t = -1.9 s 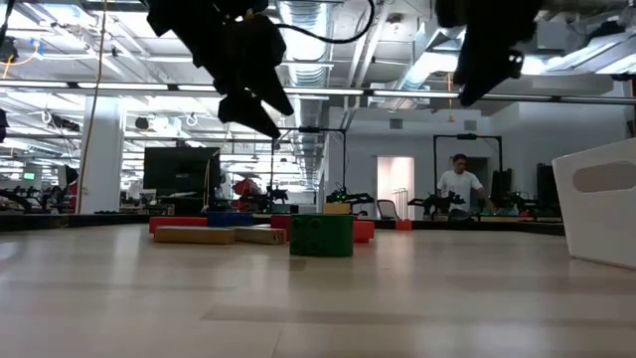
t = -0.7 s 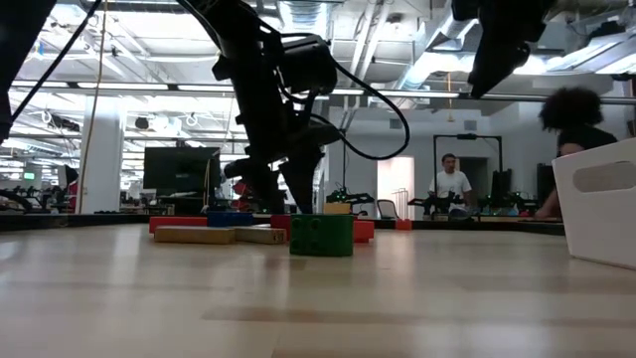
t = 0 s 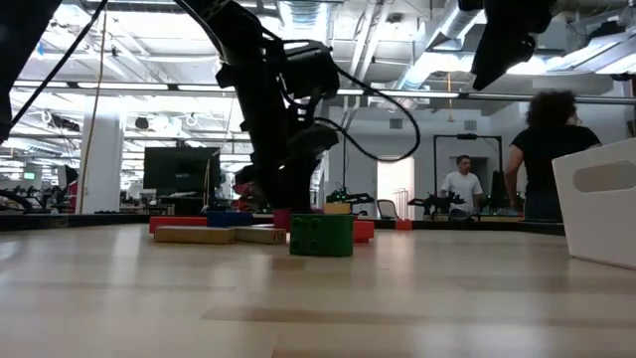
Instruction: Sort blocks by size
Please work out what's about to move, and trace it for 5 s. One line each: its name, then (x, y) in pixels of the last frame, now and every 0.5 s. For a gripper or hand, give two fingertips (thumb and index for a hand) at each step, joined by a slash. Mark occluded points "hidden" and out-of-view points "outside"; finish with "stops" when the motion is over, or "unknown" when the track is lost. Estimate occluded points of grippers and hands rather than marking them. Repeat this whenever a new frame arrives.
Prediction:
red toy brick: (298, 221) (379, 88) (397, 44) (407, 16) (407, 14) hidden hidden hidden hidden hidden hidden
robot's left gripper: (293, 223)/(303, 221) (376, 99)/(383, 84) (406, 36)/(411, 17) (411, 16)/outside (409, 18)/outside (390, 48)/(398, 15) (324, 90)/(334, 70) (313, 102)/(322, 86) (315, 101)/(321, 86) (317, 101)/(323, 81) (307, 107)/(322, 92)
robot's right gripper: (475, 74)/(476, 90) (461, 18)/(461, 52) outside/(401, 16) outside/(385, 17) outside/(386, 17) (394, 13)/(395, 31) (530, 25)/(526, 54) outside outside outside (458, 134)/(479, 143)

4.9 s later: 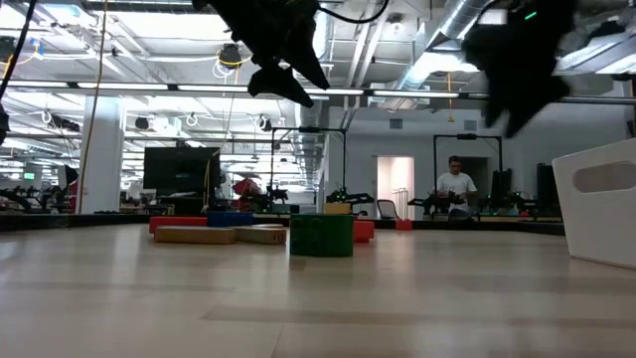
robot's left gripper: (311, 106)/(325, 90) (285, 96)/(299, 82) (229, 110)/(237, 97) (216, 116)/(220, 104) (214, 117)/(216, 106) (214, 118)/(216, 104) (203, 111)/(205, 98) (202, 111)/(203, 97) (196, 111)/(196, 98) (192, 110)/(192, 97) (176, 99)/(178, 84)
robot's right gripper: (489, 130)/(508, 139) (393, 149)/(416, 160) (379, 197)/(404, 201) (388, 203)/(413, 205) (390, 198)/(416, 198) (379, 196)/(398, 190) (385, 208)/(406, 203) (387, 217)/(408, 213) (393, 213)/(411, 208) (343, 192)/(367, 188) (364, 206)/(383, 202)

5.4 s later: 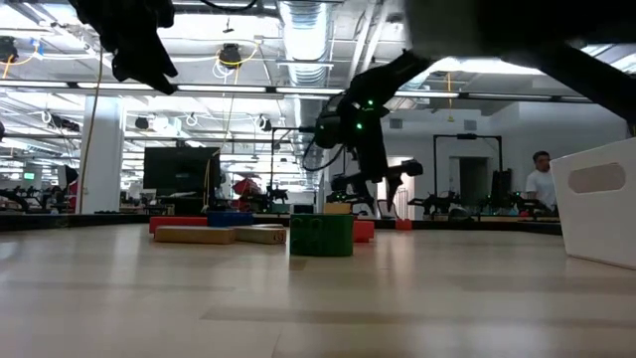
small red toy brick: (403, 225) (403, 225) (409, 225) (426, 226) (442, 228) (442, 228) (442, 228) (442, 218) (460, 177) (484, 136) hidden
hand on the right: outside outside outside outside outside (518, 170)/(516, 175) (480, 173)/(478, 178) (450, 168)/(447, 173) outside (423, 169)/(421, 175) (407, 168)/(405, 174)
robot's left gripper: (173, 93)/(176, 78) (165, 98)/(168, 83) (161, 92)/(164, 76) (160, 90)/(163, 74) (160, 90)/(163, 74) (160, 89)/(163, 73) (160, 90)/(163, 73) (164, 87)/(168, 70) (192, 83)/(200, 64) (243, 108)/(255, 87) (286, 143)/(303, 124)
robot's right gripper: (379, 211)/(394, 208) (394, 212)/(405, 209) (393, 222)/(403, 221) (374, 196)/(385, 195) (420, 189)/(432, 186) (446, 218)/(461, 211) (448, 231)/(459, 225) (448, 232)/(454, 228) (462, 173)/(465, 175) (566, 126)/(561, 137) outside

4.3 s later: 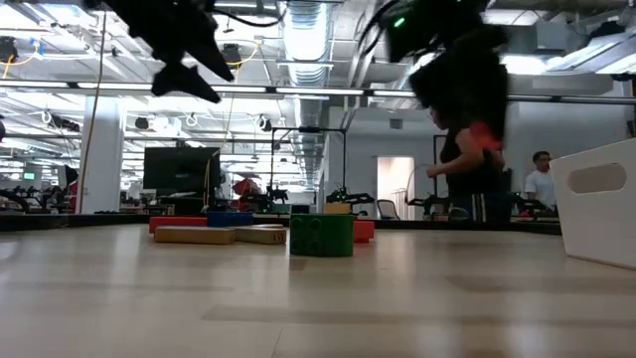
long blue block: hidden hidden hidden hidden hidden hidden hidden hidden hidden (351, 102) (367, 63)
hand on the left: outside outside (374, 170)/(371, 175) (341, 180)/(333, 185) (328, 189)/(321, 193) (322, 196)/(317, 200) (323, 195)/(318, 200) (326, 194)/(322, 199) (326, 196)/(321, 201) (331, 198)/(325, 202) (331, 199)/(325, 203)
hand on the right: (429, 169)/(427, 175) (413, 169)/(411, 174) (398, 168)/(395, 173) (356, 180)/(346, 185) (337, 190)/(330, 196) (327, 198)/(324, 207) (334, 197)/(333, 207) (338, 201)/(339, 210) (339, 201)/(340, 209) stops
robot's left gripper: (220, 101)/(231, 82) (274, 128)/(289, 107) (299, 165)/(317, 153) (302, 189)/(316, 185) (303, 211)/(313, 210) (311, 212)/(316, 211) (313, 211)/(317, 210) (312, 228)/(321, 226) (317, 226)/(320, 225) (345, 142)/(346, 135) (366, 70)/(365, 60)
robot's right gripper: (506, 139)/(505, 147) outside outside (566, 68)/(551, 100) (501, 79)/(504, 109) (495, 79)/(501, 110) (490, 77)/(499, 108) (485, 74)/(495, 107) (485, 73)/(497, 107) (414, 49)/(427, 79) (387, 7)/(388, 43)

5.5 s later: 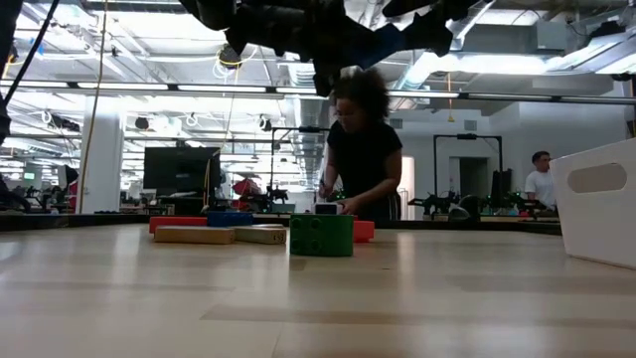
long blue block: (377, 47) (379, 39) (402, 59) hidden hidden hidden hidden hidden hidden hidden hidden
robot's left gripper: (378, 56)/(378, 45) (382, 42)/(381, 32) (370, 84)/(373, 52) (350, 112)/(358, 86) (352, 112)/(361, 88) (344, 120)/(353, 96) (322, 151)/(330, 136) (320, 200)/(329, 194) (329, 213)/(328, 214) (331, 235)/(331, 236) (339, 204)/(344, 201)
robot's right gripper: (385, 16)/(386, 49) (383, 22)/(385, 46) (405, 48)/(406, 61) outside outside outside (522, 84)/(527, 101) (429, 50)/(435, 70) (403, 63)/(413, 82) (385, 62)/(396, 81) (450, 23)/(452, 47)

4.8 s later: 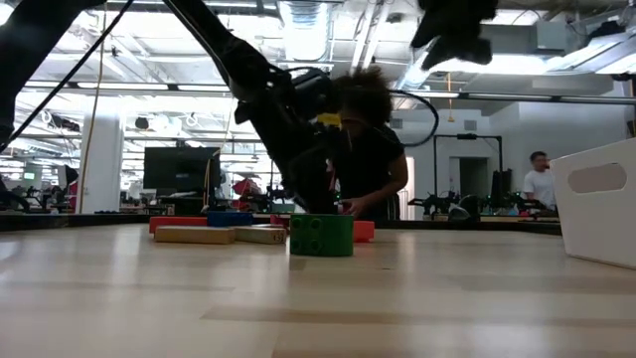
long red block: hidden hidden (386, 51) (394, 12) (379, 4) (370, 9) (376, 10) (385, 11) (473, 26) hidden hidden
hand on the left: outside outside (324, 188)/(319, 194) outside outside (289, 198)/(286, 204) outside outside outside outside (283, 152)/(285, 172)
hand on the right: (342, 201)/(344, 212) (360, 210)/(359, 217) (383, 216)/(383, 221) (401, 216)/(406, 222) (381, 212)/(383, 219) (379, 208)/(383, 215) (353, 190)/(358, 196) (341, 169)/(345, 172) (353, 212)/(358, 217) outside outside
robot's left gripper: (332, 229)/(335, 228) (371, 141)/(375, 127) (402, 54)/(400, 27) (410, 17)/outside outside (384, 0)/outside (393, 8)/outside (399, 28)/outside (382, 85)/(381, 49) (353, 139)/(360, 110) (308, 162)/(313, 149)
robot's right gripper: (413, 50)/(421, 72) (494, 17)/(482, 41) outside/(420, 18) (413, 1)/(390, 15) outside/(375, 8) (372, 9)/(366, 26) (380, 25)/(371, 31) (391, 15)/(381, 21) (492, 21)/(476, 45) outside outside

